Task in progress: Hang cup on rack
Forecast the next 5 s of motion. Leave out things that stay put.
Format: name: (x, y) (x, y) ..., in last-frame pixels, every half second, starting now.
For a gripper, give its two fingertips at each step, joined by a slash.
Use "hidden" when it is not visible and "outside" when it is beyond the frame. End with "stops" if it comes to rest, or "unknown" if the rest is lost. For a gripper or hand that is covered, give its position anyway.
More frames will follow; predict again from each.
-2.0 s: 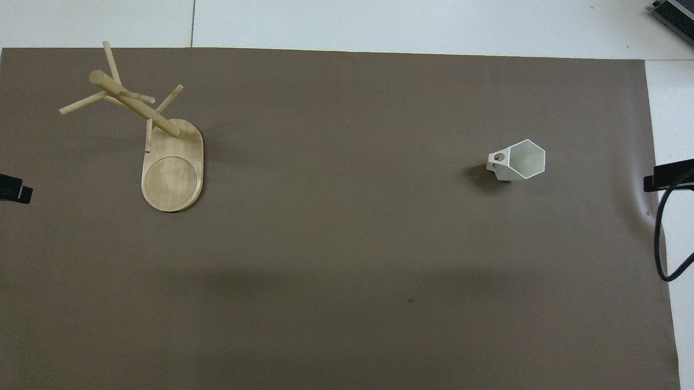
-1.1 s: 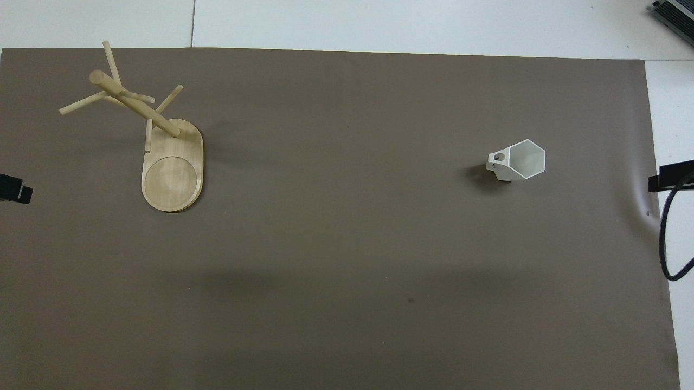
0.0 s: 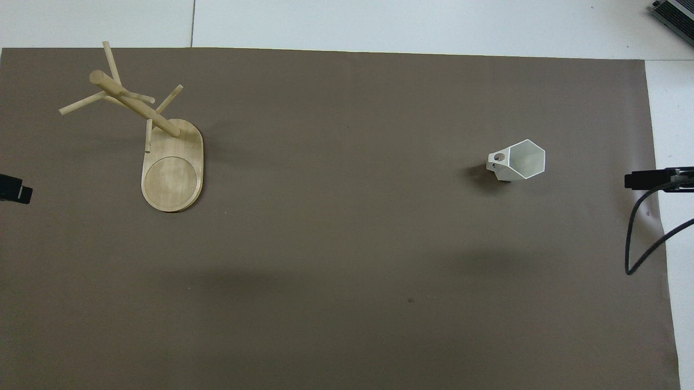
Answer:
white hexagonal cup: (518, 160) (518, 160) (518, 160) (518, 160) (518, 160) (518, 160) (516, 160) (512, 159) (489, 157) (425, 143) (352, 146)
robot's left gripper: (22, 195)/outside (22, 195)/outside (22, 195)/outside (22, 195)/outside (22, 195)/outside (22, 195)/outside (22, 195)/outside (23, 197)/outside (62, 206)/outside (66, 207)/(3, 193) (68, 208)/(5, 194)
robot's right gripper: (681, 180)/(627, 181) (633, 174)/(586, 173) (590, 166)/(550, 160) (575, 158)/(537, 151) (566, 161)/(528, 154) (557, 161)/(529, 156) (538, 160)/(526, 157) (532, 159)/(531, 159) (512, 160)/(510, 160) (445, 138)/(444, 138) (372, 147)/(371, 147)

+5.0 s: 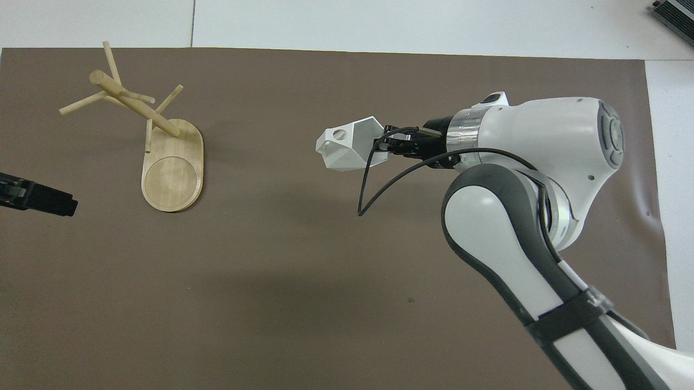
white hexagonal cup: (355, 144) (307, 173) (296, 194) (290, 196) (287, 197) (286, 197) (287, 197) (289, 196) (284, 191) (271, 183) (234, 158)
robot's left gripper: (68, 207)/(5, 193) (66, 213)/(6, 196) (122, 216)/(83, 184) (189, 231)/(161, 193) (241, 235)/(220, 192) (265, 238)/(244, 193) (285, 233)/(261, 187) (290, 227)/(272, 192) (288, 224)/(270, 190) (281, 217)/(261, 184) (238, 188)/(212, 163)
robot's right gripper: (377, 146)/(376, 145) (330, 173)/(328, 173) (321, 192)/(320, 192) (318, 193)/(316, 192) (314, 193)/(312, 193) (314, 193)/(312, 193) (314, 193)/(312, 193) (317, 192)/(315, 191) (335, 191)/(311, 191) (352, 186)/(305, 187) (451, 159)/(408, 147)

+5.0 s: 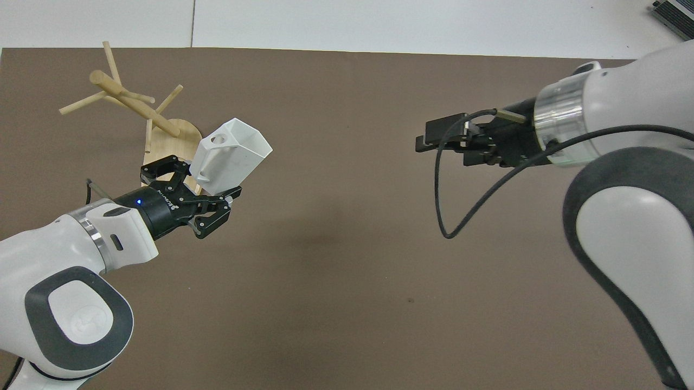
white hexagonal cup: (231, 156) (200, 144) (186, 130) (173, 111) (167, 107) (159, 106) stops
robot's left gripper: (235, 187)/(209, 162) (211, 174)/(183, 156) (198, 156)/(169, 142) (188, 137)/(158, 125) (187, 131)/(159, 125) (181, 128)/(154, 128) (176, 127)/(150, 129) (174, 128)/(140, 130) (156, 133)/(121, 133) (123, 153)/(87, 145) (97, 158)/(51, 149)
robot's right gripper: (467, 158)/(424, 145) (600, 162)/(547, 151) (683, 165)/(627, 151) outside/(646, 153) outside/(640, 176) outside/(636, 176) (684, 201)/(624, 189) (693, 200)/(632, 188) outside/(646, 184) stops

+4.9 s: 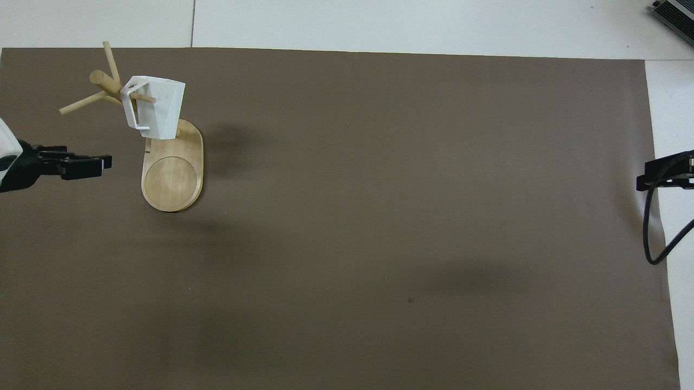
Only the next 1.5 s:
robot's left gripper: (105, 159)/(62, 150) (104, 169)/(51, 159) (120, 184)/(62, 169) (76, 172)/(12, 160)

